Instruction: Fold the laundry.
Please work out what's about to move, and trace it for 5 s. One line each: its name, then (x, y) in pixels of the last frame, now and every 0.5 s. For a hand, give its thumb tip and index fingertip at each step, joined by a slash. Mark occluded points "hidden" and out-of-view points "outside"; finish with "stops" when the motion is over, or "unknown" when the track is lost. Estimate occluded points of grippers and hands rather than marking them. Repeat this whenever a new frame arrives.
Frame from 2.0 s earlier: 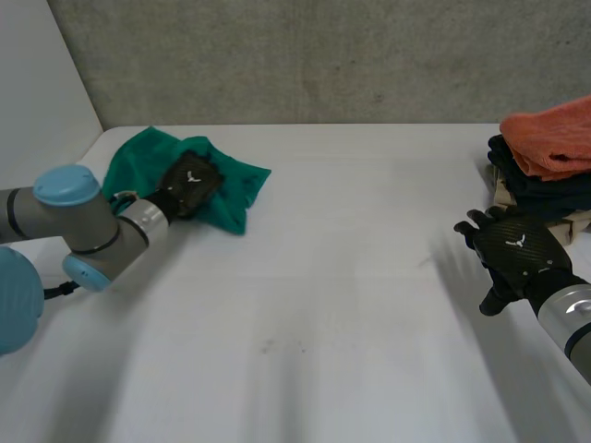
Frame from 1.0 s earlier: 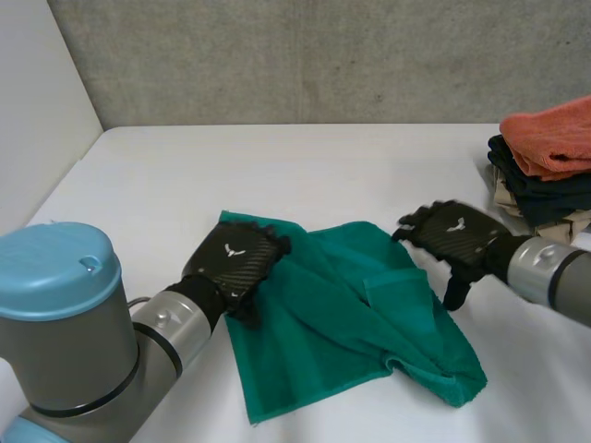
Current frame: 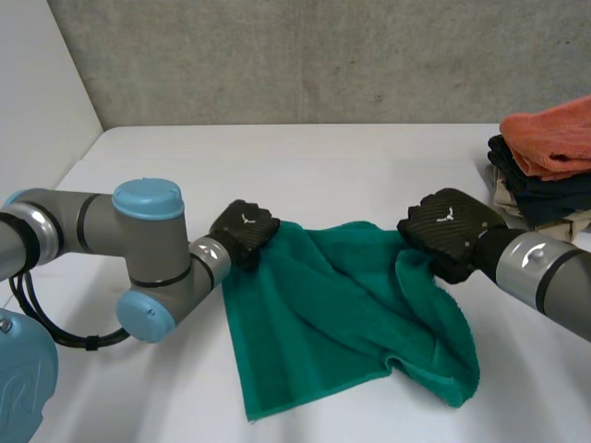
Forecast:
green towel: (340, 312) (356, 32) (358, 225) (359, 267) (360, 272) (361, 271) (351, 256) (332, 231) (319, 212) (307, 224) (316, 219)
left robot hand: (254, 263)/(274, 233) (185, 30)/(194, 17) (214, 259)/(234, 223) (206, 299)/(225, 255) (189, 292)/(203, 244) (197, 271)/(208, 238) (205, 198)/(223, 164) (212, 90)/(245, 44) (203, 66)/(230, 21) (202, 96)/(229, 51) (218, 88)/(251, 34)
right robot hand: (436, 272)/(404, 238) (528, 11)/(513, 3) (498, 282)/(466, 248) (481, 313)/(449, 266) (467, 285)/(440, 226) (468, 285)/(442, 225) (440, 266)/(417, 211) (392, 234)/(376, 186) (405, 190)/(389, 156) (424, 209)/(393, 147) (371, 219)/(343, 158)

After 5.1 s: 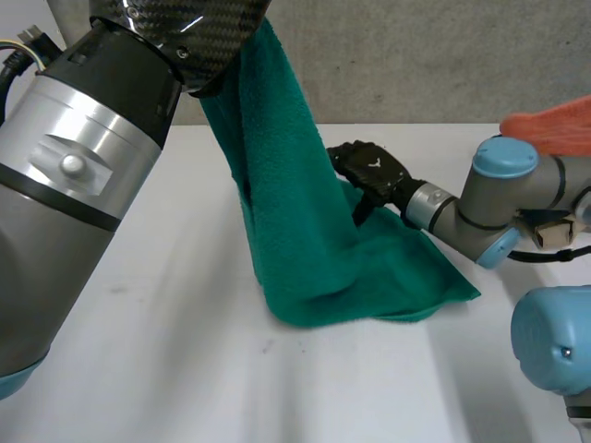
green towel: (319, 217) (314, 212) (313, 206) (319, 173) (326, 135) (330, 191) (337, 212) (330, 217) (328, 232) (328, 253) (328, 273)
left robot hand: (222, 85)/(257, 28) (217, 76)/(251, 18) (213, 70)/(247, 14) (193, 57)/(218, 15) (167, 95)/(183, 72) (189, 218)/(211, 182) (184, 233)/(206, 192) (168, 241)/(190, 200) (152, 262)/(173, 221) (138, 286)/(156, 249) (124, 311)/(139, 277)
right robot hand: (357, 221)/(331, 161) (368, 159)/(356, 137) (362, 196)/(346, 142) (406, 130)/(393, 107) (463, 102)/(448, 76) (436, 240)/(422, 200) (432, 273)/(430, 233) (451, 272)/(441, 241) (476, 281)/(456, 251) (487, 301)/(461, 267) (499, 321)/(467, 283)

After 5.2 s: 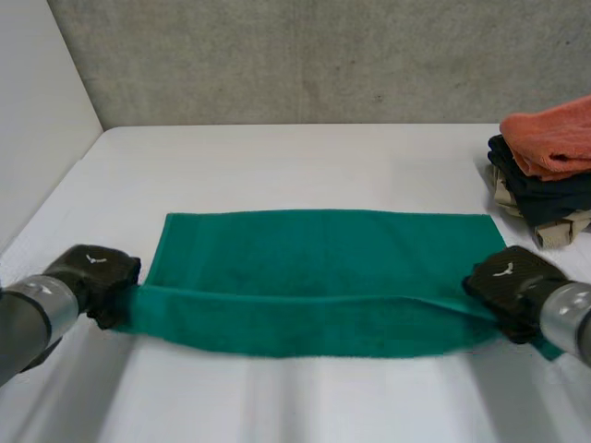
green towel: (328, 281) (323, 207) (318, 133) (318, 155) (322, 242) (328, 251) (332, 245) (331, 245) (329, 247) (311, 250) (282, 256)
left robot hand: (118, 320)/(132, 288) (119, 236)/(131, 202) (121, 152)/(130, 116) (132, 155)/(142, 122) (151, 217)/(162, 189) (169, 225)/(185, 176) (179, 233)/(199, 163) (169, 245)/(187, 167) (142, 232)/(157, 149) (163, 236)/(180, 152) (214, 250)/(238, 170)
right robot hand: (503, 330)/(469, 290) (501, 233)/(474, 195) (498, 136)/(479, 101) (490, 144)/(474, 113) (478, 221)/(463, 197) (466, 235)/(448, 186) (473, 253)/(454, 189) (467, 264)/(444, 211) (396, 215)/(363, 172) (367, 232)/(338, 193) (366, 292)/(349, 253)

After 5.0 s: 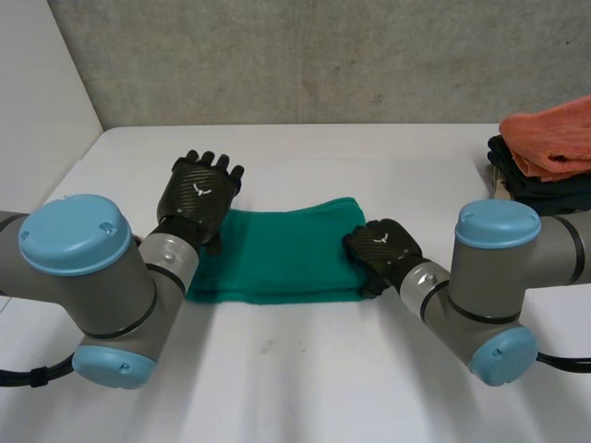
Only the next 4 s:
green towel: (282, 256) (360, 277) (314, 286) (316, 285) (318, 284) (319, 270) (320, 253) (385, 189) (545, 55)
left robot hand: (214, 250)/(238, 170) (202, 244)/(227, 158) (222, 234)/(240, 141) (248, 237)/(273, 142) (274, 239)/(306, 143) (286, 242)/(328, 142) (294, 247)/(348, 142) (294, 244)/(353, 135) (283, 232)/(337, 120)
right robot hand: (366, 292)/(349, 253) (464, 289)/(440, 250) (288, 349)/(240, 295) (324, 335)/(280, 271) (360, 322)/(321, 246) (360, 300)/(326, 234) (352, 276)/(323, 226) (412, 206)/(390, 167) (577, 66)/(563, 30)

